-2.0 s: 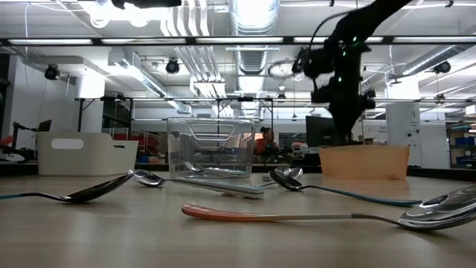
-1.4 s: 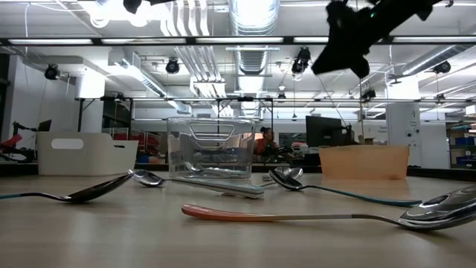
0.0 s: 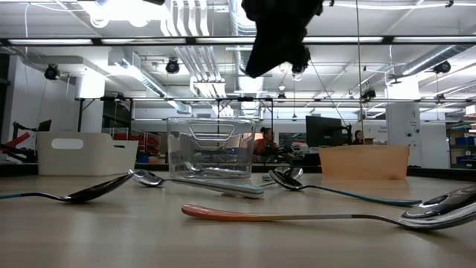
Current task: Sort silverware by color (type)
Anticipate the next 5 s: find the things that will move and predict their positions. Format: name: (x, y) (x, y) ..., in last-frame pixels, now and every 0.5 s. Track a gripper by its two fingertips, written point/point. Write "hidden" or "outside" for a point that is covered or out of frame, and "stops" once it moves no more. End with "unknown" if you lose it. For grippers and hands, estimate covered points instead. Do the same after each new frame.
silver spoon with thick handle: (199, 185) (199, 185) (199, 185) (199, 185) (199, 185) (197, 184) (193, 184) (191, 184) (186, 183) (187, 183) (182, 183)
robot's left gripper: (162, 2)/(162, 1) outside outside outside stops
robot's right gripper: (249, 73)/(251, 76) (224, 95)/(227, 97) (198, 123)/(202, 124) (199, 164)/(203, 163) (193, 166)/(203, 165) (188, 168)/(206, 166) (186, 184)/(204, 180) (184, 185)/(202, 180) (176, 172)/(193, 168) (164, 162)/(179, 158) (156, 189)/(173, 182)

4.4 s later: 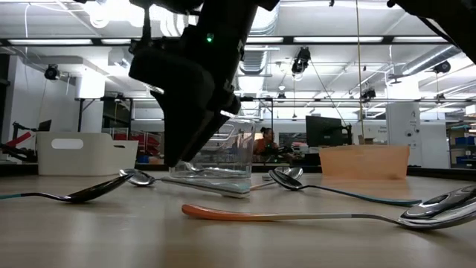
silver spoon with thick handle: (187, 183) (183, 183) (179, 183) (186, 158) (205, 113) (214, 93) (212, 94) (215, 96) (217, 118) (212, 125) (211, 136)
robot's left gripper: outside outside outside outside outside outside outside outside (162, 12)/(162, 12) (163, 19)/(164, 19) (163, 19)/(164, 19)
robot's right gripper: (172, 161)/(186, 158) (158, 186)/(174, 179) (160, 188)/(168, 186) (167, 179)/(168, 178) (195, 113)/(196, 114) (203, 85)/(204, 86) (205, 95)/(206, 95) (210, 99)/(210, 99) (214, 120)/(215, 120) (208, 126)/(208, 127) (206, 137)/(207, 138)

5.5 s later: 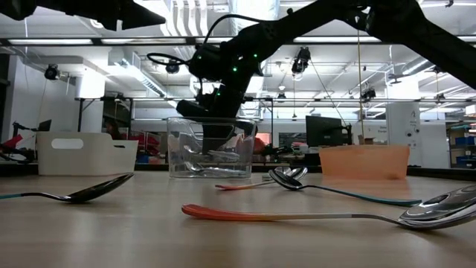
silver spoon with thick handle: (212, 153) (213, 154) (214, 155) (215, 156) (217, 159) (216, 168) stops
robot's left gripper: (163, 19)/(164, 20) (163, 19)/(164, 20) (163, 19)/(164, 20) (163, 20)/(164, 20) (163, 20)/(164, 21) (163, 20)/(164, 21) (163, 20)/(164, 21) (163, 19)/(164, 19) (164, 20)/(164, 19) (165, 32)/(166, 30) (160, 68)/(160, 65)
robot's right gripper: (207, 154)/(208, 154) (208, 161)/(208, 161) (209, 162)/(210, 162) (208, 156)/(209, 156) (213, 160)/(214, 160) (212, 162)/(216, 163) (204, 136)/(208, 137) (237, 83)/(238, 83) (263, 67)/(263, 68) (285, 66)/(285, 67) (293, 84)/(294, 85)

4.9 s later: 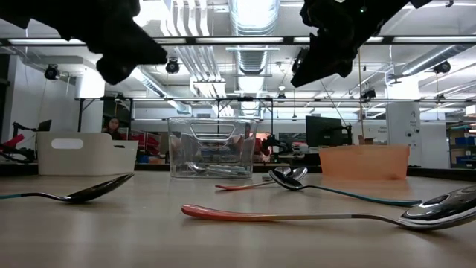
teal-handled spoon: (56, 194) (56, 194) (56, 194) (56, 194) (56, 194) (57, 194) (109, 120) (156, 56) (182, 29) (195, 19) (196, 20)
robot's left gripper: (165, 58)/(165, 54) (104, 110)/(102, 108) (53, 141)/(47, 140) (37, 157)/(23, 157) (36, 196)/(10, 205) (25, 202)/(21, 204) (69, 153)/(69, 153) (175, 41)/(175, 41) (196, 14)/(196, 14) (204, 13)/(204, 13) (205, 14)/(205, 14)
robot's right gripper: (293, 84)/(294, 85) (295, 78)/(295, 79) (295, 55)/(295, 57) (294, 54)/(294, 56) (294, 54)/(294, 55) (294, 54)/(294, 56) (296, 61)/(296, 63) (282, 44)/(282, 46) (279, 5)/(279, 8) outside outside

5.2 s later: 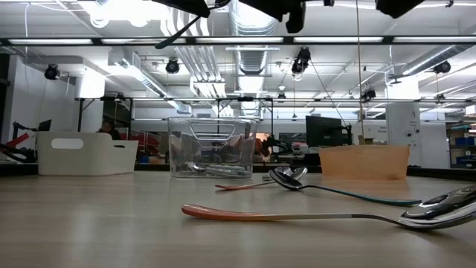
teal-handled spoon: (196, 20) (198, 22) (200, 24) (228, 37) (275, 52) (281, 52) (269, 43) (266, 42) (266, 42) (253, 42) (235, 39)
robot's left gripper: (205, 14)/(205, 14) (205, 16)/(205, 16) (205, 15)/(205, 15) (209, 22)/(214, 23) (225, 16)/(226, 15) (235, 26)/(238, 19) (250, 57)/(256, 48) (277, 62)/(284, 55) (276, 62)/(276, 62) (263, 60)/(263, 60) (235, 62)/(235, 62)
robot's right gripper: outside outside/(221, 4) outside (229, 7)/(229, 7) (266, 28)/(266, 28) (268, 27)/(267, 28) (257, 11)/(257, 11) (255, 8)/(255, 8) (255, 8)/(255, 9) outside/(257, 8) outside

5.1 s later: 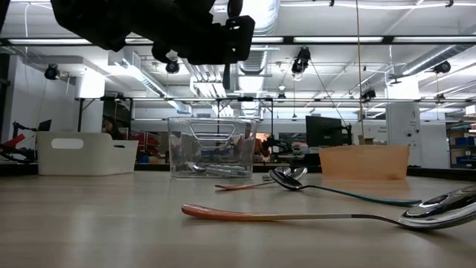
teal-handled spoon: (231, 39) (236, 34) (237, 31) (237, 31) (253, 34) (270, 36) (288, 48) (315, 93) (343, 122) (359, 138) (362, 150)
robot's left gripper: (234, 58)/(234, 58) (240, 50)/(240, 50) (243, 45)/(243, 45) (242, 46)/(242, 46) (241, 45)/(246, 44) (237, 44)/(251, 43) (253, 8)/(260, 6) (223, 17)/(223, 15) (196, 21)/(196, 19) (192, 27)/(193, 26) (192, 28)/(193, 26)
robot's right gripper: outside (244, 1)/(253, 13) (229, 17)/(238, 24) (233, 22)/(233, 22) (232, 20)/(232, 20) (250, 15)/(250, 15) (279, 46)/(280, 46) (310, 98)/(310, 98) (349, 127)/(349, 127) (360, 145)/(360, 145) (356, 151)/(356, 151)

